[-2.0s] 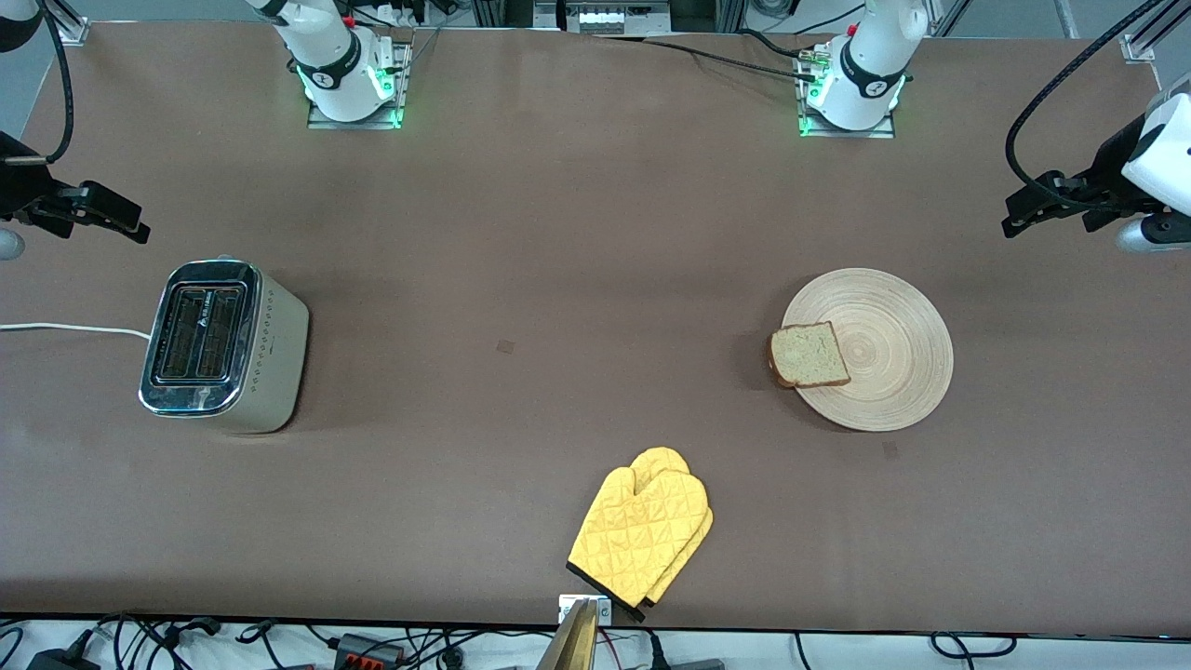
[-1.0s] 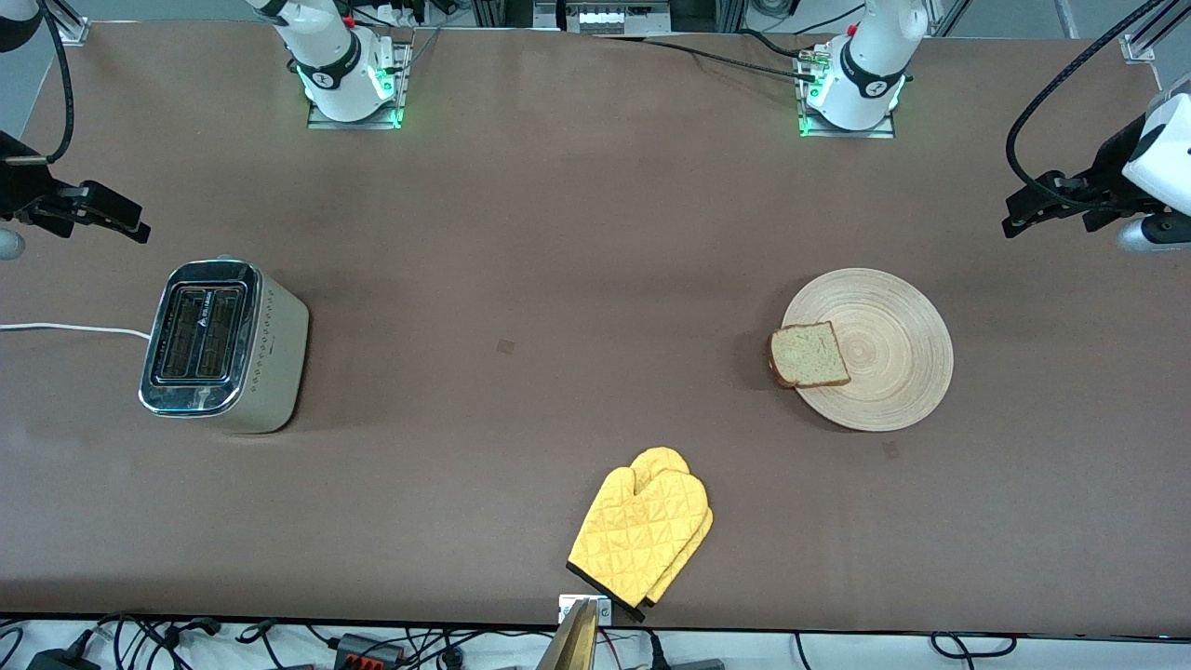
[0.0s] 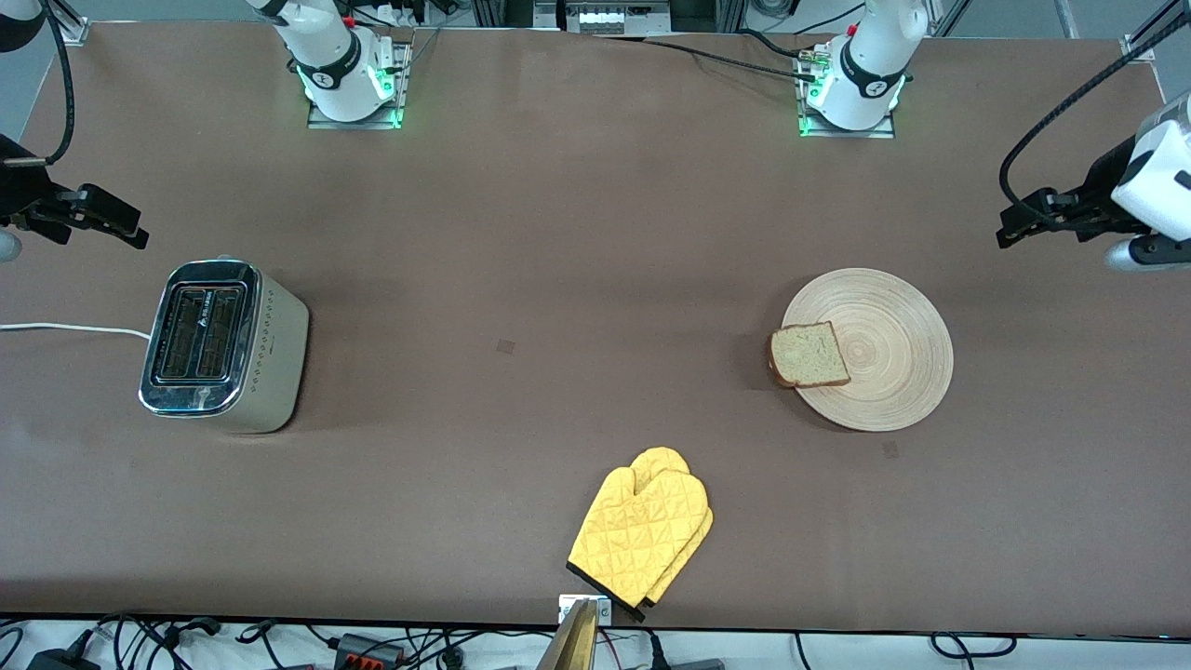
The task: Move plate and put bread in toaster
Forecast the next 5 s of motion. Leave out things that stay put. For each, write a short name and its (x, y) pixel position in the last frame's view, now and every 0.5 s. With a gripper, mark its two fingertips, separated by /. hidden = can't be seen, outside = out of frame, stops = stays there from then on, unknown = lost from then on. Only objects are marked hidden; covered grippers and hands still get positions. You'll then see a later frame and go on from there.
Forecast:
round wooden plate: (867, 350) (867, 350) (867, 350) (867, 350) (867, 350) (867, 350) (867, 350) (862, 350) (854, 350) (810, 352) (741, 347)
slice of bread: (808, 356) (808, 356) (808, 356) (808, 356) (808, 356) (808, 356) (808, 356) (800, 355) (787, 354) (743, 354) (674, 346)
robot's left gripper: (1001, 242)/(1073, 237) (1012, 265)/(1074, 256) (996, 301)/(1037, 296) (973, 326)/(1001, 321) (946, 324)/(973, 324) (928, 322)/(953, 324) (912, 327)/(933, 331) (909, 329)/(920, 332) (911, 329)/(914, 330) (874, 330)/(876, 332) (806, 332)/(808, 334)
robot's right gripper: (68, 236)/(140, 241) (66, 238)/(139, 243) (66, 239)/(139, 244) (70, 243)/(142, 248) (82, 249)/(154, 252) (89, 250)/(160, 254) (88, 250)/(159, 254) (85, 250)/(157, 254) (85, 250)/(157, 253) (92, 253)/(163, 256) (99, 255)/(169, 258)

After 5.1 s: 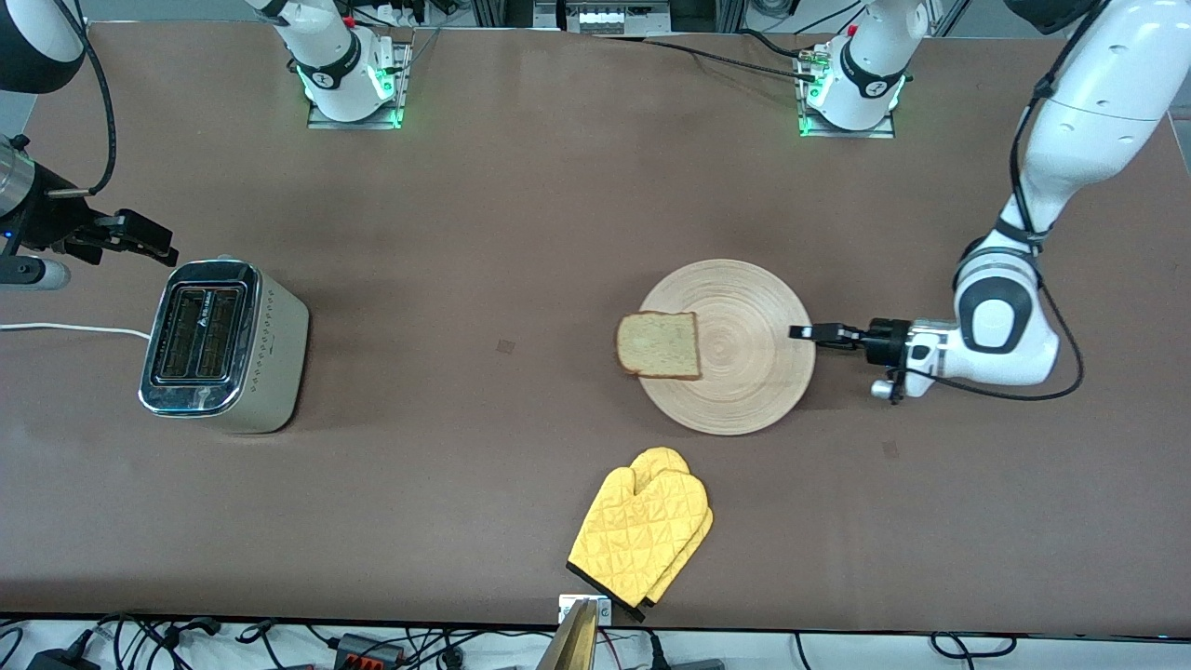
round wooden plate: (726, 346) (662, 343) (598, 339) (557, 337) (549, 339) stops
slice of bread: (659, 344) (595, 341) (531, 339) (491, 337) stops
robot's left gripper: (788, 332)/(790, 334) (691, 320)/(693, 321) (632, 316)/(635, 317) (624, 325)/(626, 326) (612, 323)/(615, 324) (607, 321)/(614, 324) (629, 340)/(642, 345) (719, 351)/(729, 360) (824, 344)/(837, 356) (932, 336)/(962, 351) (977, 301)/(1038, 312)
robot's right gripper: (100, 256)/(170, 259) (100, 257)/(170, 260) (99, 257)/(169, 260) (97, 257)/(167, 260) (126, 265)/(193, 266) (204, 284)/(265, 280) (268, 310)/(326, 302) (348, 325)/(403, 317) (391, 334)/(439, 331) (420, 334)/(463, 337) (431, 332)/(469, 334)

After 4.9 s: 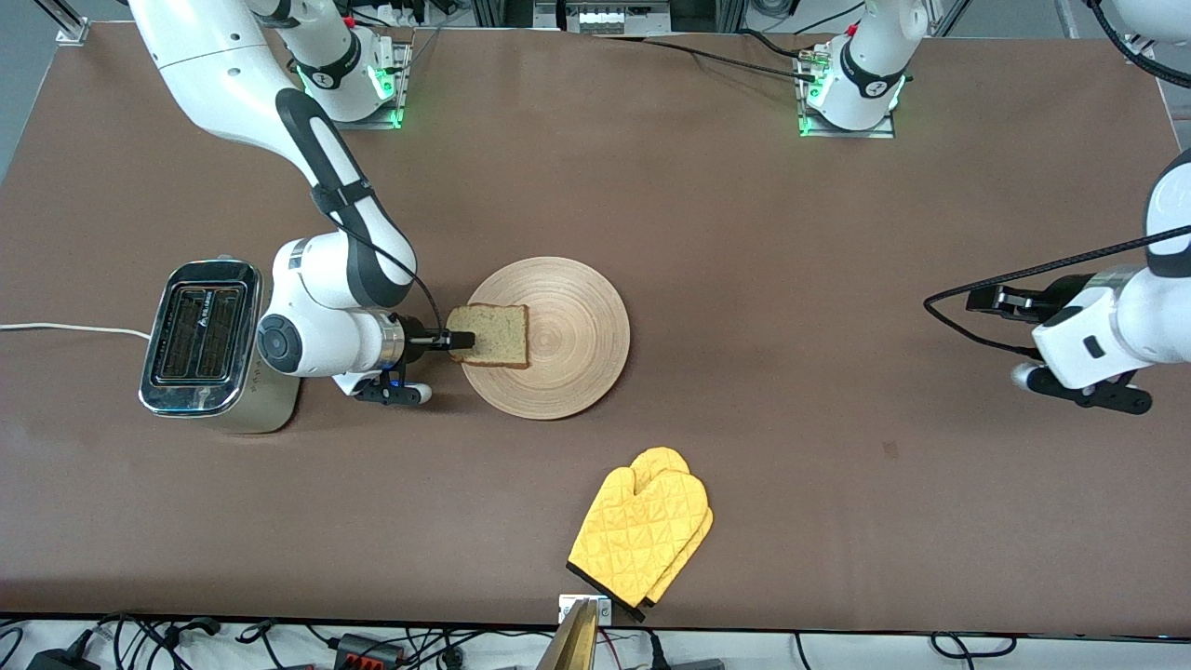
slice of bread: (488, 335) (488, 335) (491, 340) (455, 345) (351, 337) (230, 297) (177, 304) (169, 318) (185, 322) stops
robot's left gripper: (971, 303)/(1024, 315) (989, 299)/(1063, 310) (996, 276)/(1077, 281) (988, 256)/(1063, 253) (991, 253)/(1067, 249) (993, 254)/(1070, 251) (991, 250)/(1067, 247) (992, 252)/(1068, 248) (992, 246)/(1066, 242) (1000, 249)/(1075, 246) (991, 253)/(1065, 250)
robot's right gripper: (429, 332)/(469, 335) (435, 332)/(470, 333) (451, 332)/(463, 333) (439, 333)/(443, 332) (313, 325)/(318, 325) (183, 284)/(190, 284) (133, 290)/(140, 291) (125, 306)/(132, 306) (144, 309)/(151, 309) stops

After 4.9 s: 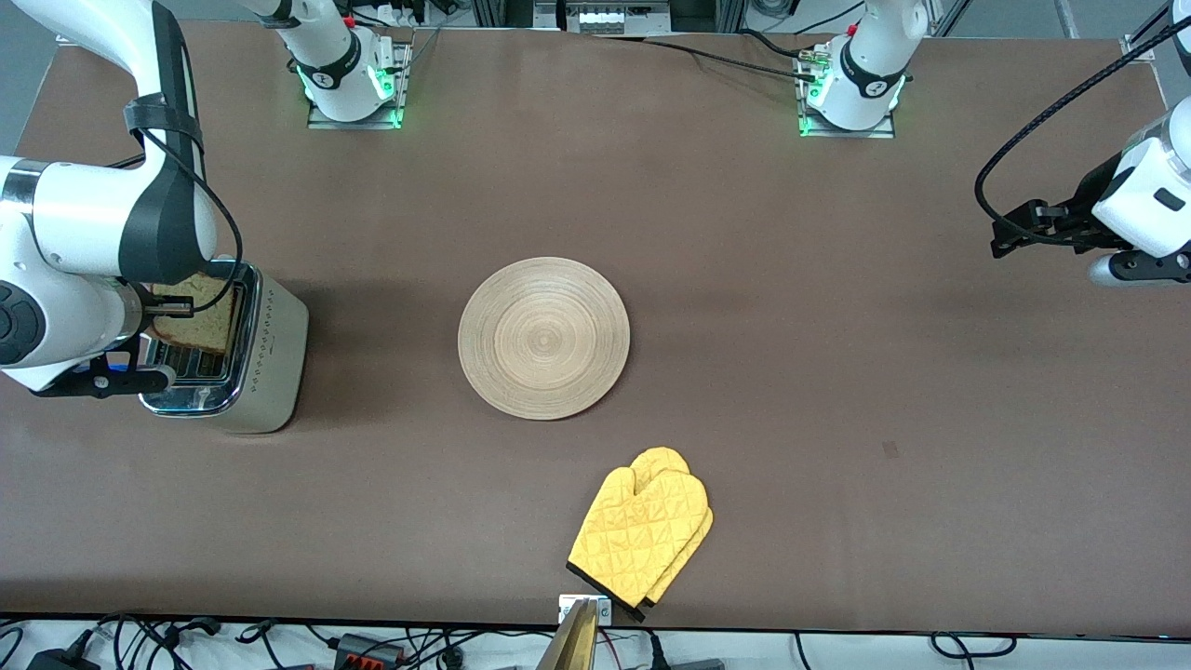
robot's right gripper: (151, 300)/(158, 300) (148, 311)/(155, 311) (153, 314)/(160, 314) (174, 320)/(181, 320) (162, 324)/(200, 324) (110, 306)/(185, 309) (115, 293)/(188, 296) (84, 305)/(162, 307) (32, 314)/(106, 319) (40, 296)/(115, 302) (62, 261)/(134, 266)

